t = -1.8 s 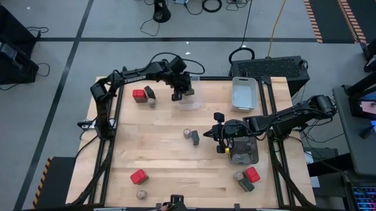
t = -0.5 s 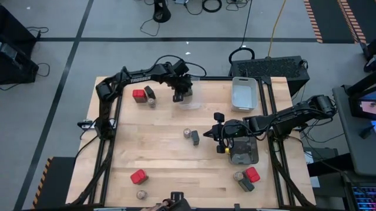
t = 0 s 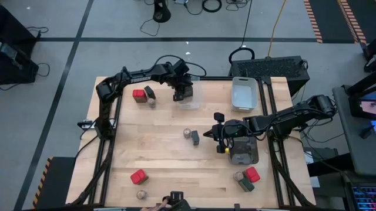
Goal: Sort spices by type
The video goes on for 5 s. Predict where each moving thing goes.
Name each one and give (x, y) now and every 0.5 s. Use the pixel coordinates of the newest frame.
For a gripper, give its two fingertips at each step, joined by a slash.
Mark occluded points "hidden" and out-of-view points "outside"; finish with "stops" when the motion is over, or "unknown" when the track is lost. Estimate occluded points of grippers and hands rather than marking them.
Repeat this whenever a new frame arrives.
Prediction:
robot's left gripper: (185, 86)/(185, 93) (184, 83)/(184, 91) (162, 83)/(164, 91) (150, 97)/(152, 105) (147, 114)/(149, 122) (169, 124)/(169, 133) (189, 141)/(186, 151) (212, 158)/(208, 169) (233, 170)/(228, 180) (245, 180)/(239, 188) (249, 179)/(243, 188)
robot's right gripper: (204, 135)/(204, 135) (204, 135)/(204, 135) (204, 135)/(204, 135) (204, 135)/(204, 135) (204, 135)/(204, 135) (207, 138)/(207, 138) (205, 144)/(205, 144) (216, 130)/(216, 130) (229, 125)/(229, 125) (233, 125)/(233, 125) (233, 123)/(233, 123)

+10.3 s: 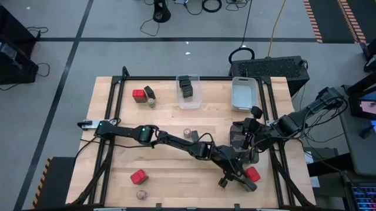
black spice tin: (248, 185) (244, 186) (236, 181) (222, 154) (200, 113) (190, 91) (190, 93) (190, 94) (188, 95) stops
robot's left gripper: (248, 179)/(245, 184) (245, 180)/(241, 185) (238, 174)/(234, 179) (223, 148)/(221, 154) (197, 107)/(198, 112) (186, 87)/(188, 91) (187, 88)/(189, 92) (187, 91)/(189, 95) stops

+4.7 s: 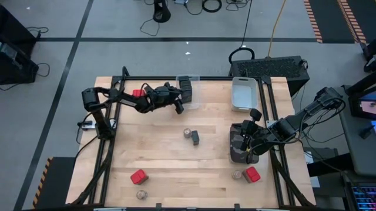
robot's left gripper: (184, 91)/(188, 98) (185, 88)/(189, 95) (174, 93)/(177, 101) (159, 106)/(161, 113) (153, 122)/(154, 130) (148, 103)/(149, 111) (144, 88)/(146, 95) (143, 81)/(149, 86) (144, 82)/(149, 87) (146, 80)/(151, 85) (149, 79)/(157, 86)

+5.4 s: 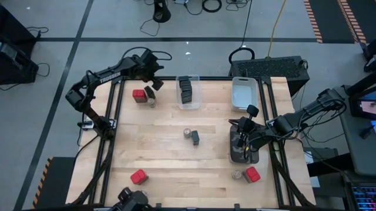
robot's left gripper: (151, 77)/(159, 84) (147, 82)/(155, 89) (147, 82)/(154, 90) (146, 85)/(153, 92) (146, 85)/(153, 93) (145, 85)/(153, 93) (145, 87)/(152, 95) (146, 86)/(153, 94) (146, 87)/(153, 94) (146, 87)/(153, 93) (149, 82)/(155, 88)

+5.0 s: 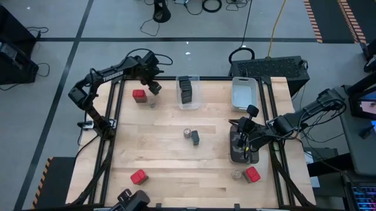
black spice tin: (153, 89) (161, 86) (178, 90) (185, 96) stops
robot's left gripper: (149, 82)/(155, 88) (155, 79)/(163, 84) (172, 86)/(181, 87) (182, 93)/(191, 93) (181, 94)/(191, 94) (176, 94)/(186, 94) (177, 92)/(187, 92) (177, 96)/(187, 96) (178, 96)/(187, 97) (176, 95)/(188, 96) (182, 92)/(194, 94)

